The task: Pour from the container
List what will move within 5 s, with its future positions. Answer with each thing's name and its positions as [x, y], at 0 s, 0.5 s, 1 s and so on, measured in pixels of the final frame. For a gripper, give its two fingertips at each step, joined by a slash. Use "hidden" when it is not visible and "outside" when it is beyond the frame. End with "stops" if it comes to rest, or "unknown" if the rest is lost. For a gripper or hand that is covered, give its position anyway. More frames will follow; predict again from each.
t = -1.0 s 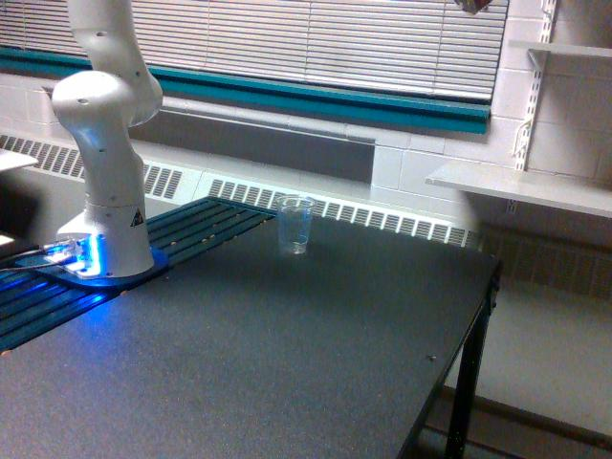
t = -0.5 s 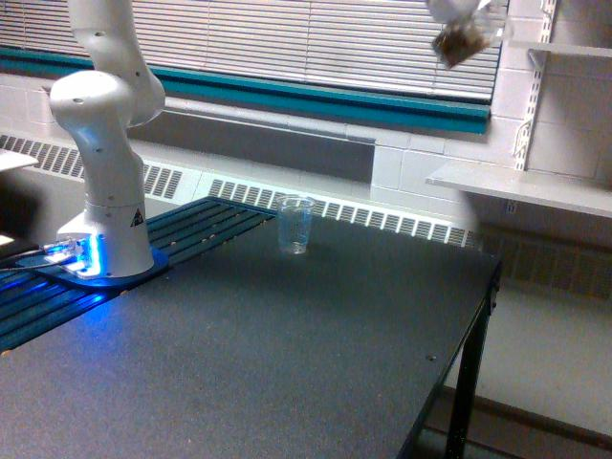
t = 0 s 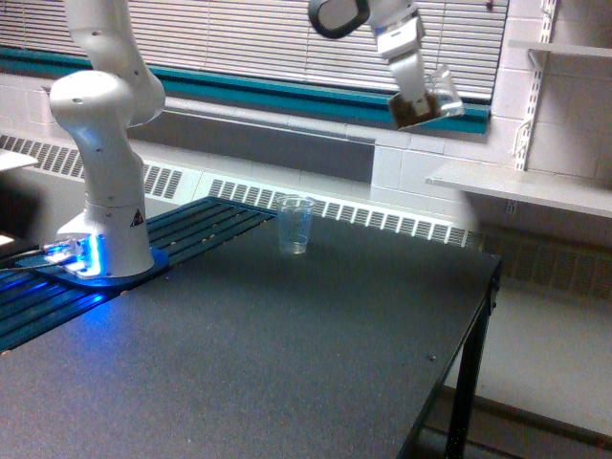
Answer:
clear plastic cup: [427, 99] [397, 117] [368, 134] [348, 142] [321, 144] [293, 144] [274, 142] [260, 142] [260, 143] [262, 150] [265, 151]
brown almonds: [413, 111] [386, 127] [358, 144] [338, 152] [312, 152] [284, 153] [266, 151] [253, 150] [257, 153] [272, 177] [293, 232]
gripper: [424, 107]/[424, 106] [379, 140]/[381, 138] [346, 157]/[347, 155] [344, 148]/[345, 147] [317, 148]/[318, 147] [284, 152]/[286, 151] [272, 146]/[273, 145] [259, 147]/[261, 145] [258, 147]/[259, 146] [261, 153]/[262, 152] [264, 155]/[265, 154]

